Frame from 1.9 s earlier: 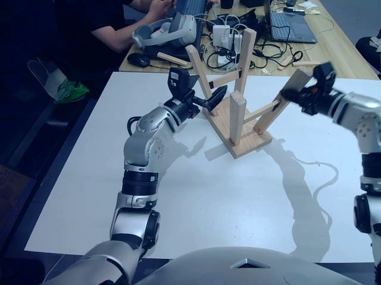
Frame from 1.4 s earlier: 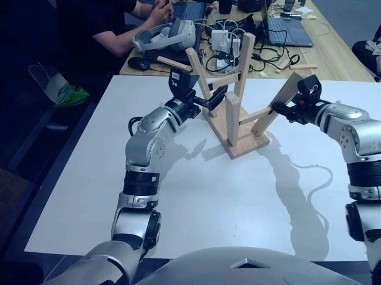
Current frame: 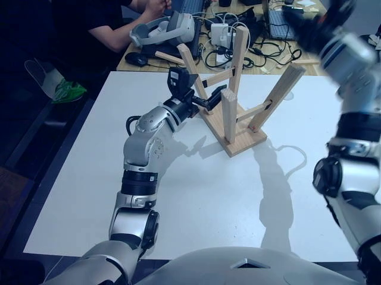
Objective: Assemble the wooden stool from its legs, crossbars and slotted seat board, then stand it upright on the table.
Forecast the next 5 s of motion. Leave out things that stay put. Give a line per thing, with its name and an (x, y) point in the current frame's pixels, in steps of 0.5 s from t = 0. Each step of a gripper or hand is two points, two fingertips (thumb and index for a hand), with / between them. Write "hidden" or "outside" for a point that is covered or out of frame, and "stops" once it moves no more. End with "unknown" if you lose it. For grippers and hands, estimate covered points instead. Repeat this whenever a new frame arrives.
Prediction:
wooden stool: (236, 98) (236, 97) (237, 99) (237, 97) (244, 96) (261, 96) (237, 96) (228, 99) stops
left gripper: (198, 75)/(227, 85) (181, 69)/(209, 74) (108, 45)/(139, 26) (104, 40)/(134, 21) (65, 29)/(92, 6) (80, 43)/(108, 21) (98, 46)/(127, 27) (102, 89)/(138, 85) (144, 110)/(163, 110) (180, 126)/(186, 129) (185, 127)/(189, 130)
right gripper: (283, 11)/(286, 8) (271, 26)/(276, 23) (228, 78)/(237, 75) (213, 23)/(241, 17) (199, 111)/(218, 99) (254, 94)/(279, 88) (211, 104)/(231, 94) (220, 155)/(228, 140) (249, 150)/(254, 142) (270, 145)/(273, 142) (264, 138)/(266, 136)

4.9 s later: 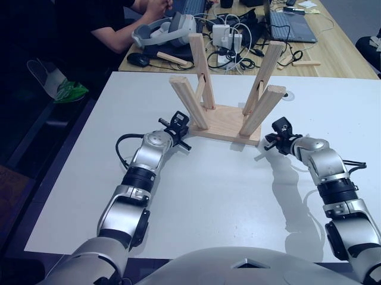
wooden stool: (226, 100) (227, 102) (233, 109) (241, 114) (245, 111) (245, 106) (244, 105) (244, 104) (243, 102) (245, 105) (247, 108)
left gripper: (185, 126)/(189, 129) (187, 129)/(189, 132) (191, 138)/(193, 140) (193, 143)/(194, 145) (193, 140)/(194, 142) (193, 135)/(194, 137) (192, 131)/(194, 133) (192, 127)/(193, 130) (192, 123)/(193, 126) (194, 127)/(195, 129) (195, 130)/(197, 132)
right gripper: (265, 137)/(267, 135) (261, 142)/(263, 139) (267, 150)/(268, 148) (273, 161)/(274, 158) (277, 159)/(278, 157) (280, 154)/(281, 151) (282, 149)/(283, 147) (284, 144)/(285, 142) (286, 140)/(286, 137) (285, 142)/(286, 140) (284, 145)/(285, 143)
hand on the left: (163, 0)/(170, 2) (163, 0)/(170, 2) (163, 0)/(170, 2) (163, 0)/(170, 2) (163, 0)/(170, 2) (162, 0)/(170, 2) (162, 0)/(170, 2) (162, 0)/(170, 2) (162, 0)/(170, 2) (158, 0)/(166, 2) (154, 0)/(162, 1)
hand on the right: (167, 0)/(171, 6) (167, 0)/(172, 6) (167, 0)/(172, 7) (167, 0)/(172, 7) (167, 0)/(172, 7) (167, 1)/(171, 8) (167, 0)/(171, 7) (167, 0)/(171, 7) (167, 0)/(171, 7) (163, 0)/(167, 6) (159, 0)/(163, 5)

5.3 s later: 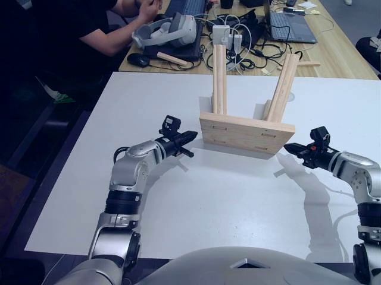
left gripper: (196, 132)/(198, 134) (198, 136)/(199, 138) (200, 139)/(201, 141) (205, 140)/(206, 143) (198, 138)/(200, 140) (198, 135)/(200, 138) (203, 137)/(204, 139) stops
right gripper: (283, 147)/(285, 145) (280, 149)/(281, 147) (278, 151)/(279, 149) (282, 153)/(283, 150) (287, 153)/(288, 151) (286, 150)/(287, 147) (283, 151)/(284, 148) (281, 153)/(282, 150) (281, 156)/(282, 154) (283, 156)/(284, 154) (285, 153)/(286, 151)
hand on the left: (151, 1)/(160, 1) (136, 40)/(147, 44) (128, 63)/(140, 70) (126, 62)/(138, 70) (123, 61)/(134, 71) (121, 59)/(133, 70) (118, 49)/(124, 56) (122, 37)/(128, 44) (127, 30)/(133, 38) (129, 29)/(135, 36) (132, 29)/(136, 36)
hand on the right: (157, 0)/(161, 5) (158, 12)/(166, 9) (159, 18)/(169, 12) (159, 19)/(168, 12) (158, 19)/(167, 13) (157, 19)/(166, 14) (153, 20)/(162, 14) (137, 27)/(143, 29) (128, 28)/(131, 35) (128, 24)/(127, 30) (126, 21)/(120, 26)

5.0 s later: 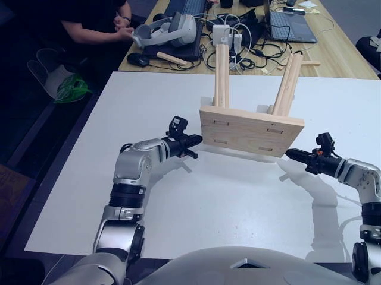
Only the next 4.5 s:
wooden stool: (251, 108) (251, 101) (251, 94) (251, 88) (251, 84) (251, 80) (252, 75) (251, 69) (250, 70) (247, 85)
left gripper: (202, 137)/(203, 140) (200, 129)/(202, 131) (199, 121)/(200, 123) (197, 113)/(199, 115) (196, 105)/(197, 108) (195, 97)/(195, 100) (195, 91)/(196, 94) (194, 79)/(195, 82) (194, 74)/(195, 76) (194, 74)/(195, 76)
right gripper: (285, 153)/(286, 151) (287, 144)/(289, 142) (290, 135)/(291, 133) (292, 126)/(293, 124) (294, 119)/(295, 116) (296, 111)/(297, 108) (299, 105)/(300, 102) (302, 100)/(304, 97) (303, 97)/(305, 94) (306, 91)/(307, 88)
hand on the left: (132, 29)/(136, 36) (140, 20)/(145, 26) (147, 11)/(154, 17) (154, 5)/(162, 9) (157, 9)/(165, 12) (159, 14)/(168, 14) stops
hand on the right: (126, 21)/(120, 26) (129, 23)/(124, 30) (132, 25)/(128, 33) (135, 26)/(131, 36) stops

